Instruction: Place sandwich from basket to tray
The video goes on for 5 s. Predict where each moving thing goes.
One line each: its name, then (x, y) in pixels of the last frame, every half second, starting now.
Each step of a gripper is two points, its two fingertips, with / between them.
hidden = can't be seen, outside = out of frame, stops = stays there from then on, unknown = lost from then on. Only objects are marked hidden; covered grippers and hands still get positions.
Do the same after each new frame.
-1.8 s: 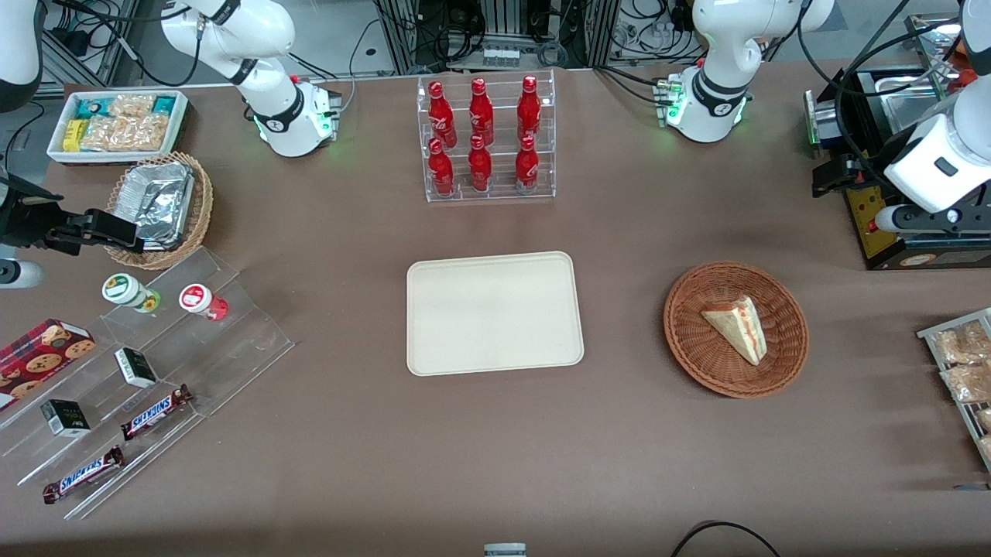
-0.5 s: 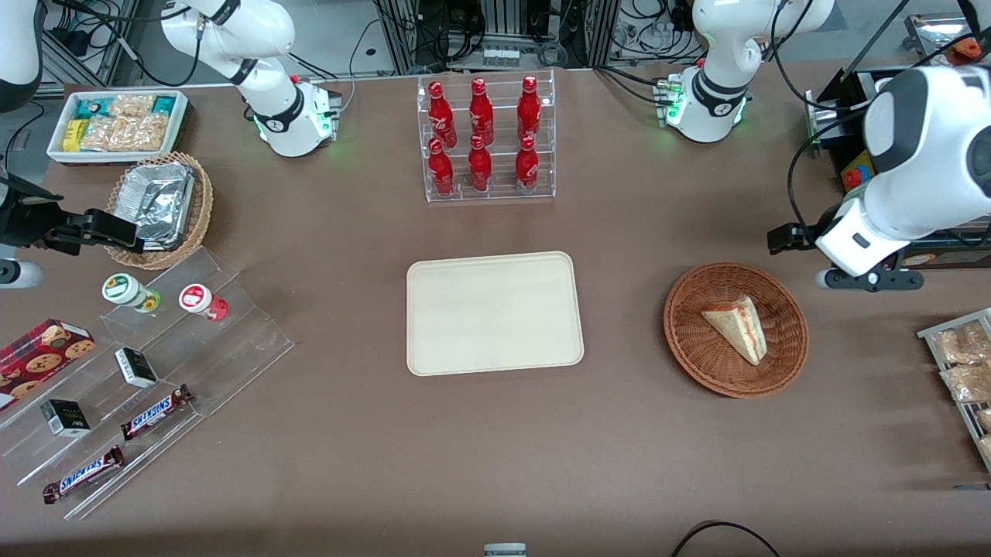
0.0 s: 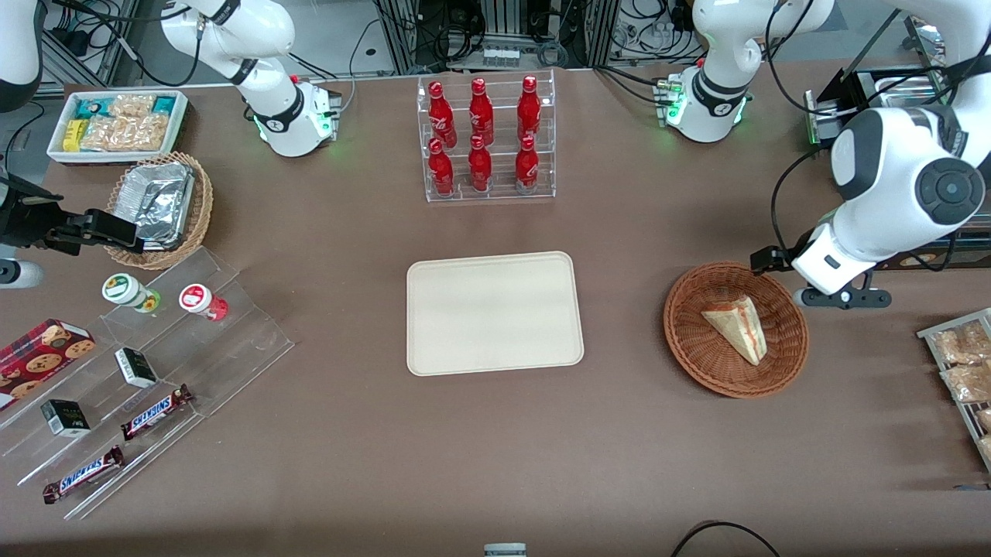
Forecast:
triangular sandwich: (740, 326) (740, 326) (740, 326) (740, 326) (740, 326) (742, 326) (744, 324) (696, 318) (633, 314) (560, 313) (514, 315)
gripper: (757, 272)/(807, 272) (750, 291)/(795, 279) (748, 310)/(783, 285) (742, 322)/(773, 296) (733, 330)/(763, 303) (726, 326)/(753, 302) (736, 315)/(746, 306) (712, 303)/(718, 299) (629, 287)/(636, 286) (556, 290)/(563, 289) (511, 296)/(518, 295)

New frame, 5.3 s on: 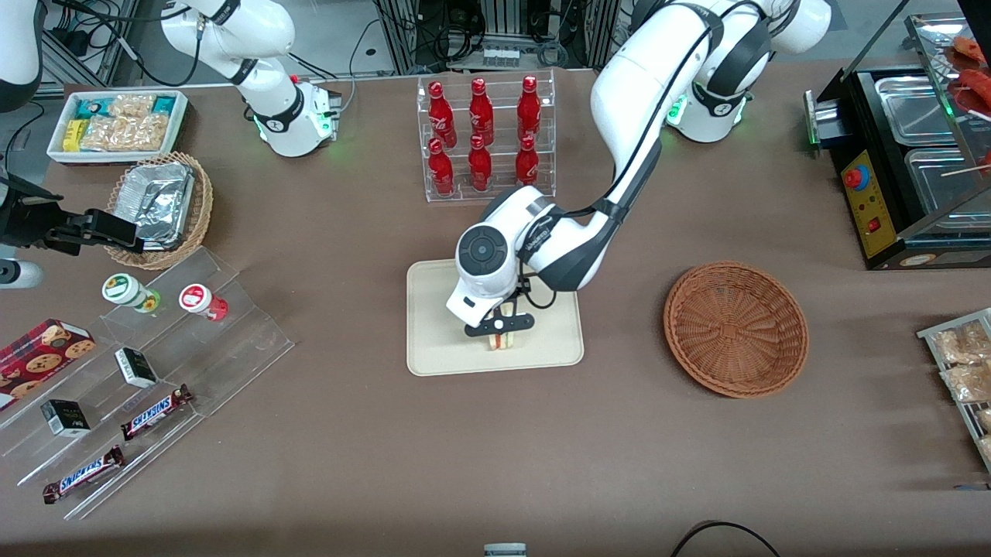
gripper: (496, 299)/(503, 298) (488, 300)/(495, 299) (487, 298)/(493, 297) (489, 299)/(495, 298) (489, 298)/(496, 297) (478, 298)/(501, 294) (464, 296)/(507, 289) (502, 291)/(549, 280) (589, 300)/(642, 292) (675, 280)/(731, 280) (758, 227)/(817, 234)

